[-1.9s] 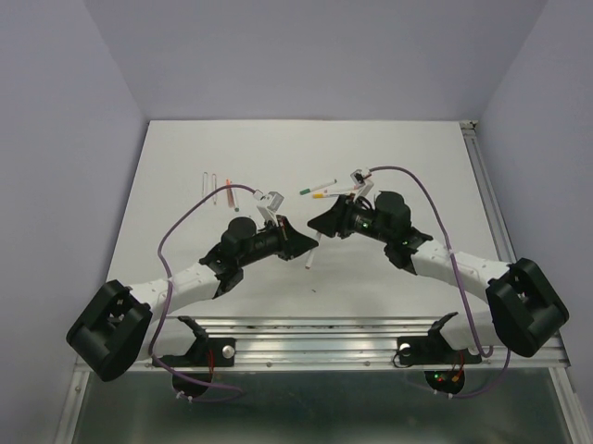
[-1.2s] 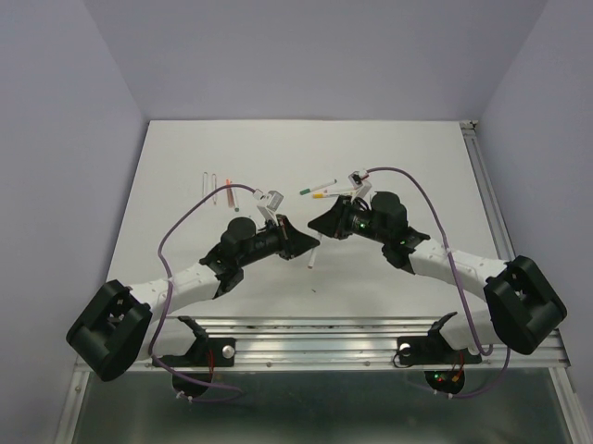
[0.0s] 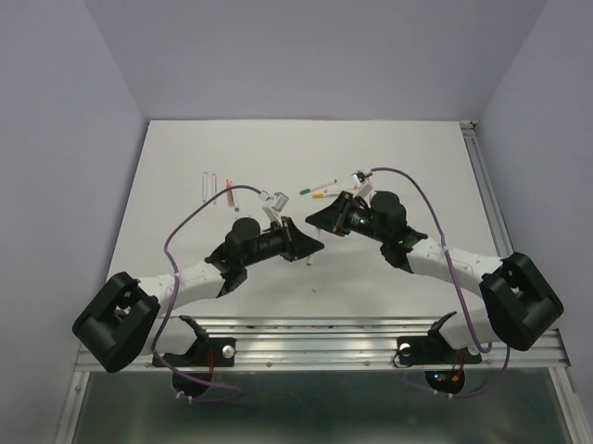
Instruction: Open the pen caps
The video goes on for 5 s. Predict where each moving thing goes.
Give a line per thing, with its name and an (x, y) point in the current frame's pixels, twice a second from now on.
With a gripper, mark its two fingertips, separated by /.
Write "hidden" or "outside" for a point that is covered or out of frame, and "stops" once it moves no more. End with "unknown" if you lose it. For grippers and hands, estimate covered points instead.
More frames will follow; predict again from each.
white pen with tan end: (314, 246) (307, 263) (295, 272) (257, 235) (250, 233) (253, 238) stops
dark teal pen cap: hidden hidden (378, 223) (378, 223) (374, 220) (355, 205) (347, 199) stops
robot's left gripper: (322, 244)/(322, 244) (314, 261)/(315, 261) (303, 269)/(305, 269) (260, 237)/(262, 235) (252, 233)/(255, 232) (250, 236)/(255, 234) (245, 232)/(266, 226) (284, 153)/(310, 159) (319, 159)/(340, 172) (317, 167)/(337, 179) (318, 173)/(330, 181)
robot's right gripper: (304, 220)/(306, 221) (308, 208)/(310, 209) (372, 172)/(375, 173) (381, 208)/(384, 209) (382, 217)/(387, 219) (379, 214)/(395, 219) (380, 201)/(406, 210) (378, 208)/(405, 216) stops

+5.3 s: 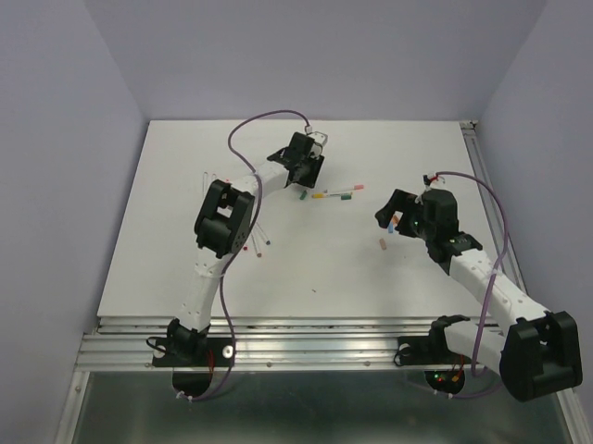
white pen with green end: (311, 183) (304, 181) (292, 183) (293, 197) (294, 207) (292, 207) (277, 192) (253, 168) hidden (228, 231) (229, 231)
green pen cap: (303, 195) (297, 194) (290, 200) (298, 217) (303, 227) (300, 228) (305, 242) (311, 264) hidden hidden (361, 236)
robot's left gripper: (303, 180)/(314, 184) (302, 181)/(303, 181) (286, 185)/(287, 185) (295, 200)/(296, 200) (291, 203)/(293, 202) (291, 204)/(292, 204) (280, 184)/(281, 184) (252, 171)/(254, 170) (233, 218)/(234, 217) (220, 227)/(221, 227) (226, 230)/(227, 229)
robot's right gripper: (377, 213)/(404, 220) (377, 214)/(404, 222) (363, 215)/(384, 216) (308, 249)/(324, 239) (289, 237)/(299, 230) (289, 235)/(291, 233) (291, 247)/(293, 246) (312, 267)/(314, 266) (357, 235)/(361, 235) (362, 231)/(367, 232) (355, 228)/(375, 229)

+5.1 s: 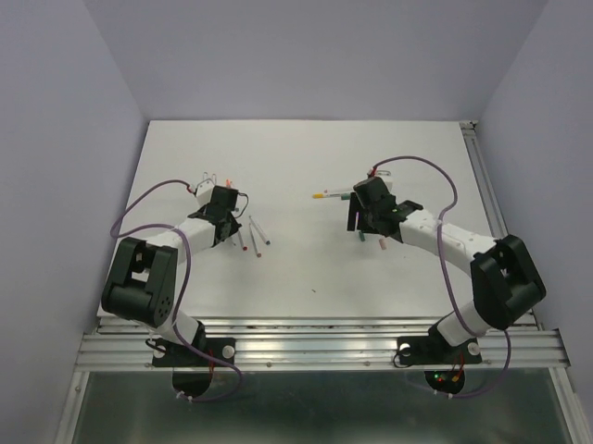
white pen with yellow end: (333, 195) (333, 195) (333, 195) (333, 195) (333, 195) (332, 195) (331, 193) (318, 190) (296, 185) (288, 193) (286, 197)
yellow pen cap: (318, 196) (318, 196) (318, 196) (318, 196) (318, 196) (317, 197) (317, 199) hidden (299, 204) (297, 211) (297, 215)
white pen with pink end: (344, 190) (344, 190) (344, 190) (344, 190) (344, 190) (344, 190) hidden (343, 172) stops
pink pen cap: hidden (359, 187) (359, 187) (359, 187) (359, 187) (359, 187) hidden (357, 168) stops
robot's left gripper: (227, 229)/(228, 228) (222, 219)/(245, 206) (280, 178)/(306, 180) (322, 181)/(342, 194) (322, 187)/(335, 200) (325, 192)/(328, 196) (325, 195)/(327, 198) (315, 194)/(317, 196) (296, 191)/(299, 191) (290, 200)/(292, 198) (290, 205)/(292, 203)
robot's right gripper: (353, 223)/(377, 224) (357, 213)/(389, 217) (359, 220)/(390, 224) (361, 219)/(393, 223) (361, 220)/(392, 224) (363, 220)/(394, 224) (375, 217)/(407, 223) (371, 218)/(402, 223) (336, 229)/(357, 224) (298, 236)/(311, 227) (288, 228)/(298, 222)

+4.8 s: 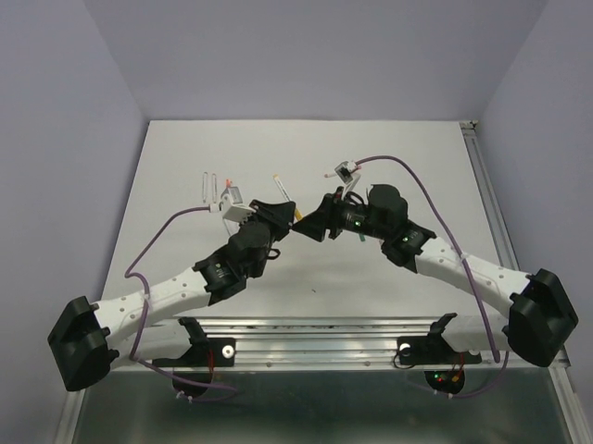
white pen with yellow end: (287, 197) (286, 197) (285, 196) (242, 174) hidden hidden hidden hidden hidden hidden hidden
yellow pen cap: (297, 215) (297, 215) (296, 215) (316, 239) hidden hidden hidden (365, 248) stops
robot's left gripper: (290, 204)/(292, 202) (289, 204)/(291, 202) (288, 204)/(290, 202) (245, 179)/(247, 176) (242, 197)/(245, 195) (235, 228)/(237, 227) (228, 226)/(231, 224) (210, 227)/(212, 225) (212, 236)/(216, 233) (221, 209)/(248, 198) (298, 155)/(321, 165)
robot's right gripper: (291, 227)/(300, 220) (286, 226)/(295, 221) (287, 221)/(287, 221) (307, 248)/(308, 247) (342, 250)/(345, 250) (353, 244)/(356, 245) (358, 246)/(364, 246) (350, 231)/(381, 233) (353, 228)/(385, 230) (356, 225)/(388, 228) (369, 212)/(399, 222)

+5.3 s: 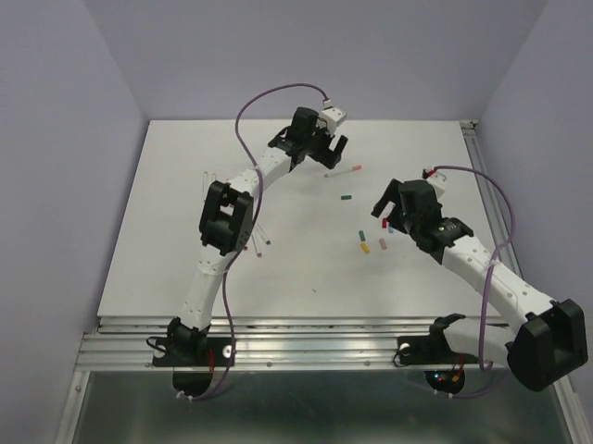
white pen with pink end: (343, 172) (343, 172) (343, 172) (342, 172) (330, 178) (328, 196) (336, 218) (341, 217) (343, 221) (343, 224) (338, 229)
pink pen cap: (357, 168) (357, 168) (357, 168) (356, 166) (341, 170) (338, 183) (346, 202) (349, 200) hidden hidden hidden
robot's left gripper: (321, 145)/(340, 160) (333, 155)/(348, 171) (332, 164)/(342, 174) (337, 171)/(340, 175) (327, 180)/(329, 182) (318, 180)/(320, 181) (333, 219)/(335, 219) (339, 220)/(341, 221) (342, 223)/(344, 223) (338, 223)/(350, 227) (345, 224)/(345, 224)
robot's right gripper: (377, 206)/(405, 220) (376, 204)/(401, 220) (376, 200)/(402, 215) (376, 205)/(402, 220) (378, 203)/(404, 217) (356, 208)/(378, 214) (339, 209)/(357, 214) (340, 208)/(356, 215) (342, 203)/(351, 208) (342, 202)/(345, 204) (337, 208)/(339, 209)

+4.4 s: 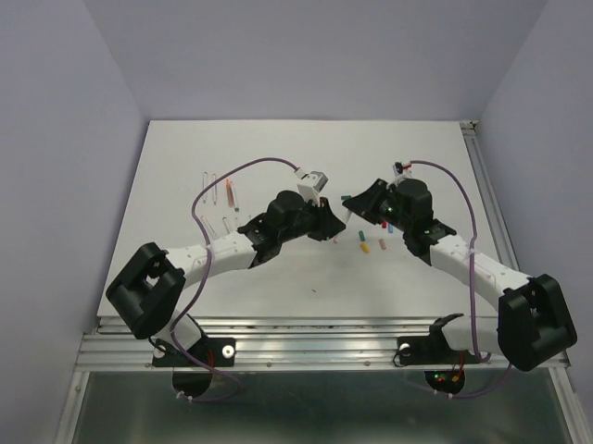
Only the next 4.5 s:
white pen with pink end: (345, 223) (340, 227) (324, 243) (305, 266) (277, 239) (260, 214) (249, 198) (244, 195) stops
robot's left gripper: (342, 224)/(345, 225) (340, 221)/(350, 225) (331, 227)/(331, 227) (312, 283)/(313, 283) (271, 230)/(272, 229) (258, 217)/(260, 217) (245, 195)/(247, 194) (240, 189)/(248, 187) (232, 190)/(251, 183) (187, 213)/(211, 193)
robot's right gripper: (343, 202)/(346, 203) (337, 207)/(340, 209) (325, 207)/(328, 208) (347, 159)/(350, 160) (367, 211)/(371, 213) (372, 219)/(377, 220) (367, 214)/(385, 220) (363, 202)/(391, 212) (371, 204)/(400, 215) (389, 209)/(419, 221)

